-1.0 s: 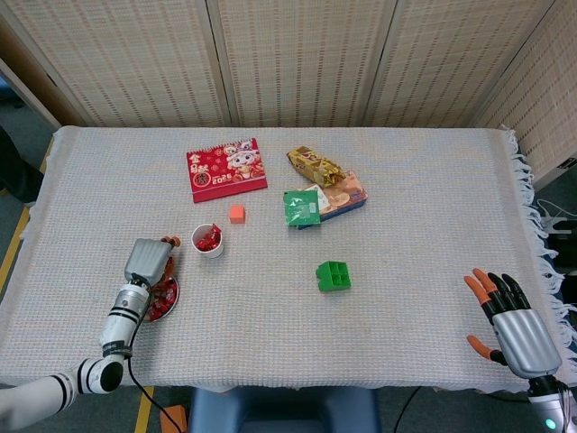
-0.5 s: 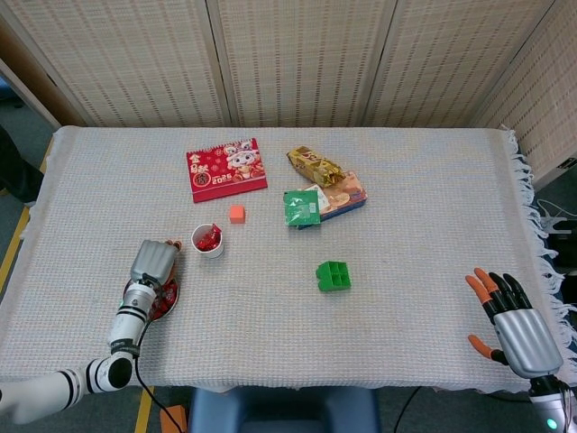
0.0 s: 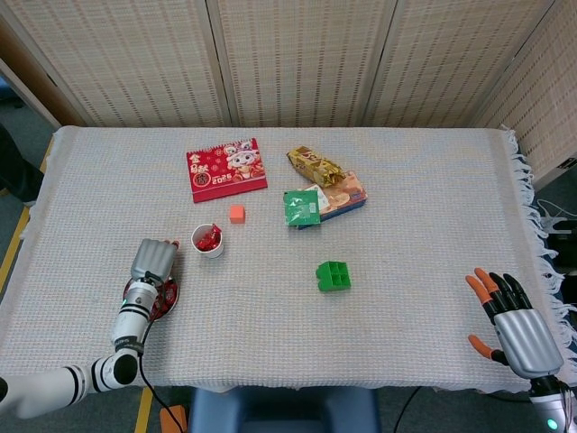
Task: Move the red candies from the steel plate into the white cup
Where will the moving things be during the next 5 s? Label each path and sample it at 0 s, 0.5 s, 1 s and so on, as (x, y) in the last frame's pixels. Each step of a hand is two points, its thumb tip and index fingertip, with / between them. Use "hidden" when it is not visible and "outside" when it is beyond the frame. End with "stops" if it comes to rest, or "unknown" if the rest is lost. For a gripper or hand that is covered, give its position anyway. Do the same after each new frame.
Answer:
red wrapped candy: hidden hidden hidden hidden hidden (178, 238) (196, 237) (209, 237) stops
left robot hand: (172, 255)/(177, 245) (170, 254)/(176, 245) (169, 255)/(172, 249) (169, 255)/(172, 250) (168, 251)/(171, 245) (177, 241)/(179, 234) (197, 238)/(200, 229) (193, 260)/(202, 240) (159, 305)/(174, 267) (158, 316)/(171, 283) (162, 313)/(172, 290)

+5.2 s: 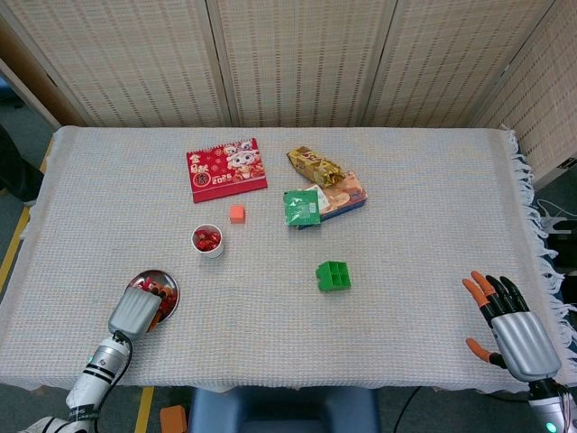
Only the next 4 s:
red wrapped candy: (168, 299) (166, 302) (167, 295) (180, 263) (217, 246) (212, 237) stops
left robot hand: (161, 311)/(170, 292) (161, 309)/(166, 295) (164, 298)/(167, 287) (178, 266)/(181, 256) (215, 248)/(219, 239) (211, 242)/(218, 224) (212, 243)/(225, 212) (163, 295)/(173, 257) (124, 337)/(131, 292)

